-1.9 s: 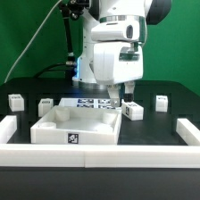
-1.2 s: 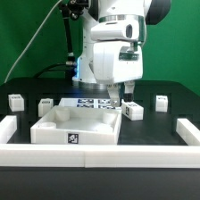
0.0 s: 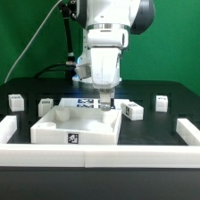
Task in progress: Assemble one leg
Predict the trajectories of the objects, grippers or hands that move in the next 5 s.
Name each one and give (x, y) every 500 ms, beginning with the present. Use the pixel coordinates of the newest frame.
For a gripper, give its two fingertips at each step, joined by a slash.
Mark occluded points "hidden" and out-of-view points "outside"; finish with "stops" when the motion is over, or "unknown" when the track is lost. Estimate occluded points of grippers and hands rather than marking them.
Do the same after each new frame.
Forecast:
white square tabletop: (78, 126) (78, 126) (78, 126) (77, 126) (76, 126) (74, 126) (74, 126) (83, 129) (104, 131) (121, 133) (135, 134)
gripper: (106, 110)/(108, 107) (91, 101)/(97, 97) (89, 102)/(95, 98) (92, 115)/(98, 108) (88, 120)/(95, 113) (91, 117)/(92, 116) (91, 117)/(91, 116) (86, 117)/(86, 116) (94, 119)/(94, 118) (131, 123)/(131, 122) (143, 122)/(142, 121)

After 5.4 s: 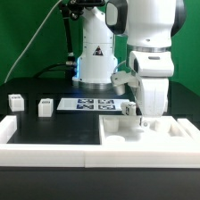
gripper: (144, 126)/(140, 117) (145, 128)/(140, 116) (147, 98)/(144, 91) (143, 98)/(148, 92) (137, 96)/(158, 93) (139, 96)/(166, 94) (144, 96)/(171, 95) (145, 94)/(171, 94) (148, 97)/(174, 98) (150, 103)/(175, 104) (144, 104)/(168, 106)

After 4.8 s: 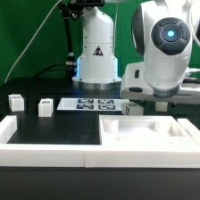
white table leg with markers: (162, 103) (162, 103) (162, 103) (159, 91) (158, 80) (150, 85) (154, 84) (158, 85) (161, 86) (167, 83) (174, 86)
gripper: (146, 104)/(171, 106) (149, 105)/(172, 106) (157, 105)/(167, 106) (154, 94)/(165, 95) (152, 82)/(164, 82) (145, 83)/(157, 83) (150, 83)/(162, 82) (156, 77)/(169, 76) (156, 79)/(169, 78) (159, 77)/(173, 76) (173, 79)/(187, 79)

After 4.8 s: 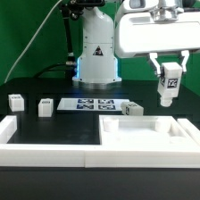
white table leg with markers: (170, 83) (180, 91) (182, 98) (185, 111) (186, 117) (181, 120) stops
gripper: (166, 76)/(181, 75) (175, 82)/(190, 81) (177, 90)/(192, 89) (180, 102)/(196, 101) (182, 110)/(197, 108) (175, 112)/(190, 111) (167, 113)/(197, 111) (164, 112)/(198, 110) (161, 99)/(195, 97) (162, 109)/(196, 104) (167, 112)/outside

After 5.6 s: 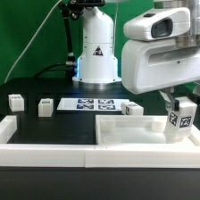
white square tabletop: (143, 134) (144, 133) (150, 132) (151, 134) stops
white table leg with markers: (181, 120) (181, 118) (182, 118) (185, 120) (183, 119) (183, 119) (183, 119) (183, 119) (185, 120) stops
gripper: (177, 110)/(192, 106) (175, 107)/(192, 105) (174, 106)/(191, 107) (180, 104)/(191, 108) (175, 104)/outside (164, 108)/outside (164, 111)/outside (173, 109)/(193, 107) (177, 108)/(195, 108) (179, 107)/(193, 110) (179, 107)/(188, 111)

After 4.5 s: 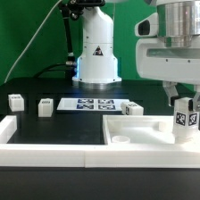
gripper: (179, 107)/(193, 110) (179, 107)/(188, 111) (170, 106)/outside (167, 110)/outside (167, 112)/outside (177, 112)/(195, 112) (179, 111)/(196, 114) (186, 110)/(194, 115) (188, 110)/(192, 115) (180, 107)/outside (172, 113)/outside

